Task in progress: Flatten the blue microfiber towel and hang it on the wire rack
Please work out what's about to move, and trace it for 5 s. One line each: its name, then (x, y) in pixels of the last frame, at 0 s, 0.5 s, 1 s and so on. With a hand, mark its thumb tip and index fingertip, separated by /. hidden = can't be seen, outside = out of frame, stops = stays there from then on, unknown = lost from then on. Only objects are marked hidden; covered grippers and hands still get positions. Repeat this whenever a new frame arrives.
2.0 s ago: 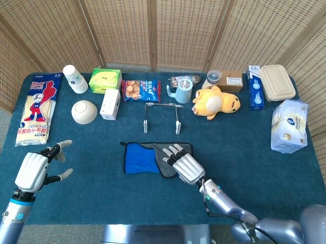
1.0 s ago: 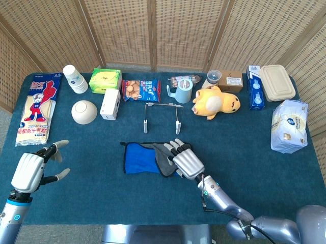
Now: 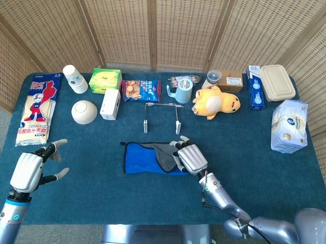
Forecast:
right hand: (178, 164)/(173, 155) (182, 157)/(179, 147) (186, 152)/(184, 142) (187, 154)/(186, 143) (188, 158)/(185, 145) (184, 151)/(180, 127) (190, 150)/(185, 125) (188, 163)/(180, 138) (184, 164)/(174, 141) (183, 162)/(172, 138) (182, 153)/(174, 129)

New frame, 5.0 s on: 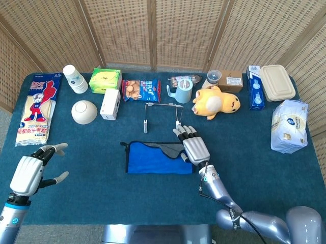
left hand: (68, 172)/(67, 144) (68, 172)/(67, 144) (70, 173)/(71, 146) (76, 174)/(83, 149) (85, 171)/(100, 147) (98, 167)/(116, 146) (110, 163)/(129, 145) (119, 161)/(138, 144) (123, 161)/(142, 143) (126, 160)/(145, 143) (129, 159)/(148, 144)
right hand: (182, 154)/(173, 130) (187, 145)/(184, 121) (190, 144)/(188, 119) (205, 145)/(204, 118) (220, 149)/(219, 121) (232, 154)/(233, 125) (239, 156)/(241, 126) (243, 156)/(247, 127) (246, 156)/(251, 127) (248, 157)/(254, 127) (251, 157)/(257, 127)

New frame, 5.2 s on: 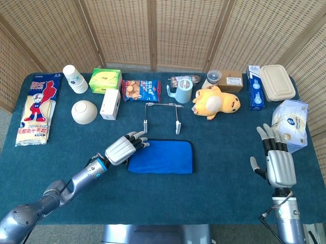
blue microfiber towel: (160, 157) (160, 156) (160, 156) (154, 152) (143, 139) (148, 123) (154, 115) (159, 112) (156, 114) (150, 113) (153, 111)
left hand: (130, 159)/(149, 144) (133, 158)/(144, 149) (134, 156)/(139, 152) (133, 149)/(138, 143) (133, 136)/(138, 127) (137, 121)/(142, 110) (145, 110)/(149, 99) (148, 105)/(151, 92) (145, 107)/(148, 94) (140, 106)/(143, 93) (149, 104)/(152, 91)
right hand: (252, 158)/(258, 127) (253, 158)/(260, 127) (254, 157)/(262, 127) (257, 157)/(265, 127) (259, 158)/(269, 128) (262, 160)/(272, 131) (265, 161)/(276, 132) (266, 162)/(278, 134) (266, 162)/(277, 134) (267, 164)/(278, 136) (270, 167)/(282, 139)

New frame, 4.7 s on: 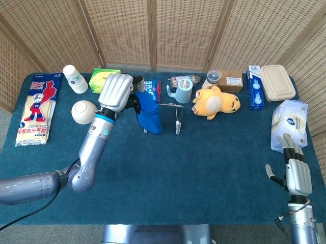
blue microfiber towel: (148, 112) (157, 110) (160, 108) (157, 105) (159, 106) (162, 105) (160, 107) (158, 113) stops
left hand: (139, 105)/(142, 92) (156, 103)/(159, 90) (160, 101)/(162, 87) (157, 96)/(158, 82) (161, 96)/(163, 83) (165, 95)/(168, 83) (165, 94)/(167, 76) (173, 88)/(170, 51) (160, 98)/(159, 59) (121, 121)/(121, 85) (84, 157)/(85, 127)
right hand: (267, 165)/(279, 137) (272, 168)/(284, 140) (273, 169)/(285, 140) (274, 170)/(286, 141) (275, 170)/(289, 143) (277, 170)/(291, 143) (279, 171)/(292, 143) (279, 170)/(292, 143) (279, 165)/(291, 136) (276, 159)/(285, 130) (273, 162)/(279, 133)

